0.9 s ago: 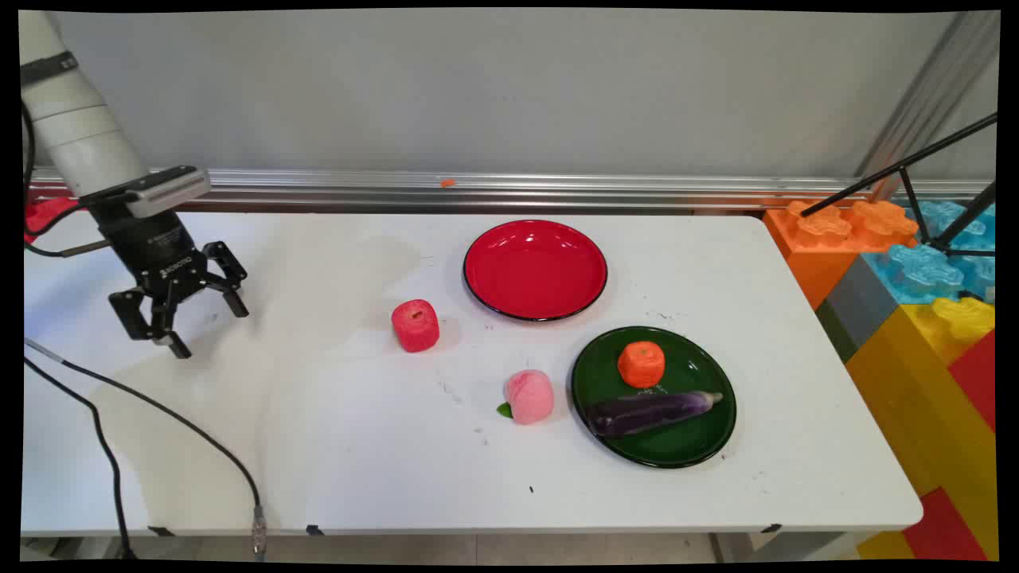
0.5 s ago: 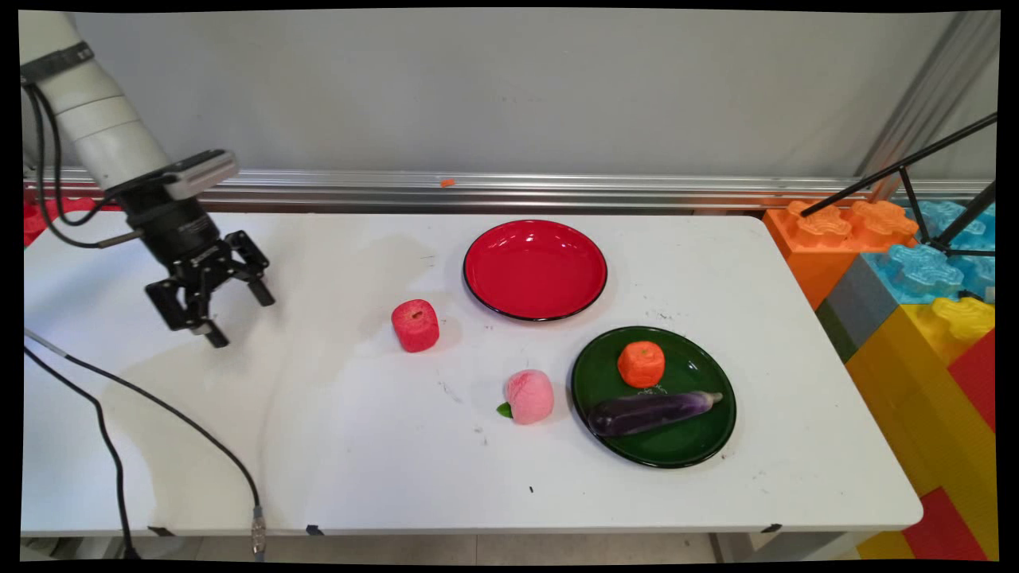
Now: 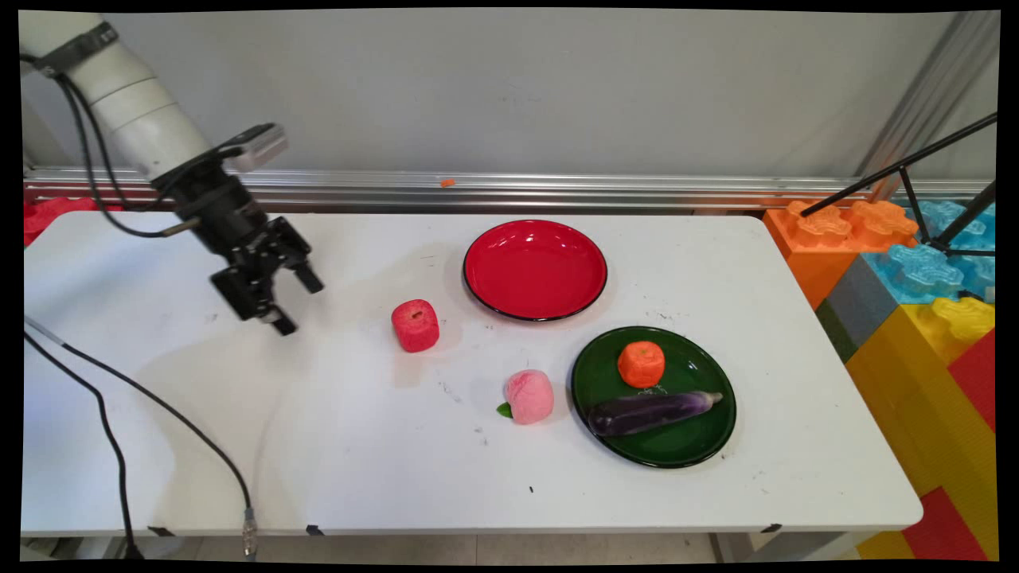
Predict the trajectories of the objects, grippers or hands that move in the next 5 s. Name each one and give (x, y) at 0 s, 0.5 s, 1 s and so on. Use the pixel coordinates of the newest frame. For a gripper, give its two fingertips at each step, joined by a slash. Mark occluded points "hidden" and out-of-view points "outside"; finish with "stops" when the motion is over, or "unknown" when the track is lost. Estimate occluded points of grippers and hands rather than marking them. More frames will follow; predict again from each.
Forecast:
black two-finger gripper: (288, 329)/(317, 288) (391, 310)/(396, 269) (484, 306)/(472, 265) (557, 312)/(535, 270) (594, 336)/(573, 291) (623, 359)/(603, 312) (633, 372)/(613, 325) (644, 377)/(624, 332) (649, 378)/(630, 337) (647, 370)/(636, 345) (646, 372)/(637, 347)

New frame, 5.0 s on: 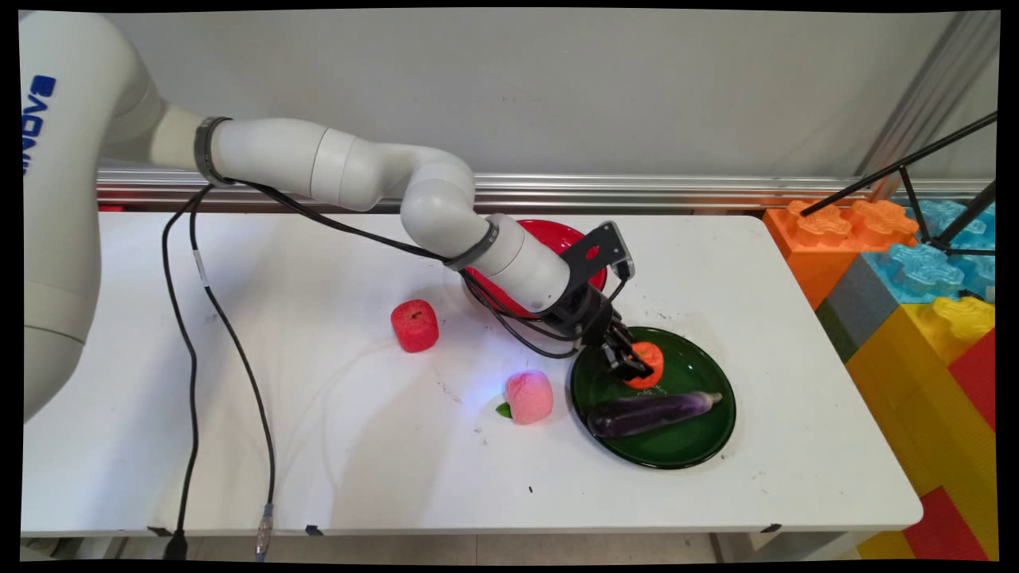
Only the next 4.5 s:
orange toy fruit: (642, 364) (652, 362) (662, 342) (637, 321) (580, 311) (524, 304) (500, 329) (495, 340) (498, 345) (500, 350)
black two-finger gripper: (646, 372)/(637, 347) (655, 369)/(646, 344) (667, 349)/(658, 322) (642, 328)/(632, 301) (583, 318)/(576, 290) (524, 311)/(521, 283) (499, 337)/(498, 308) (494, 348)/(495, 320) (497, 354)/(498, 326) (500, 360)/(502, 331)

